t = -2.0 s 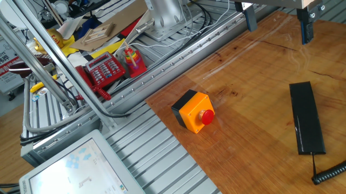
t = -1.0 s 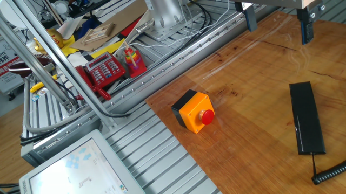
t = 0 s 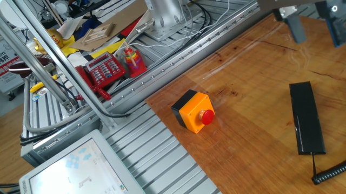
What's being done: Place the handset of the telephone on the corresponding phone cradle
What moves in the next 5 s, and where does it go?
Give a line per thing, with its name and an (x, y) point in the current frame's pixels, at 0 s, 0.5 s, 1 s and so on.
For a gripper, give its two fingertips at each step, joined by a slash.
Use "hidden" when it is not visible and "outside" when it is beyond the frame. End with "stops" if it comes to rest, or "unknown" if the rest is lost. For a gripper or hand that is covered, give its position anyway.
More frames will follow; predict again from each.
parallel robot gripper: (301, 41)/(341, 45) (310, 40)/(329, 41) (311, 38)/(316, 39) (305, 35)/(312, 37) (296, 26)/(314, 29) (292, 17)/(316, 20) (287, 2)/(301, 4) (287, 1)/(292, 2) (277, 2)/(283, 3) (280, 5)/(286, 6) (289, 6)/(296, 8)

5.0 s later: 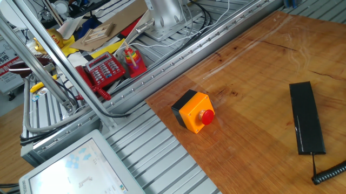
parallel robot gripper: (289, 6)/(296, 8) (290, 20)/(297, 21) (289, 31)/(296, 32) (294, 47)/(301, 48) (311, 59)/(317, 60) (314, 61)/(321, 63) (312, 58)/(319, 59) (314, 43)/(322, 44) (317, 36)/(325, 37) (313, 58)/(322, 59) (309, 79)/(318, 80)

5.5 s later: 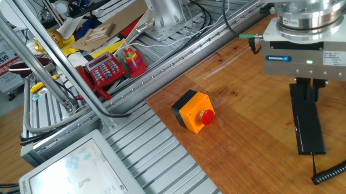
parallel robot gripper: (305, 101)/(315, 102) (285, 98)/(311, 101) (278, 105)/(321, 106) (284, 104)/(310, 103) (281, 101)/(318, 100) (283, 105)/(321, 105) (282, 108)/(319, 108) (281, 113)/(319, 113) (282, 116)/(319, 117) (287, 118)/(317, 118) (288, 116)/(316, 117)

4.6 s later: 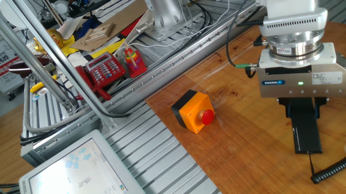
black telephone handset: (304, 117) (302, 114) (303, 112) (304, 111) (304, 114) (304, 114) (308, 103) (316, 92) (331, 80) hidden hidden
parallel robot gripper: (289, 118)/(317, 119) (287, 115)/(315, 117) (288, 113)/(317, 115) (290, 111)/(318, 113) (290, 114)/(318, 117) (290, 114)/(319, 118) (294, 102)/(322, 106) (300, 91)/(331, 95) (316, 79)/(341, 83) outside outside

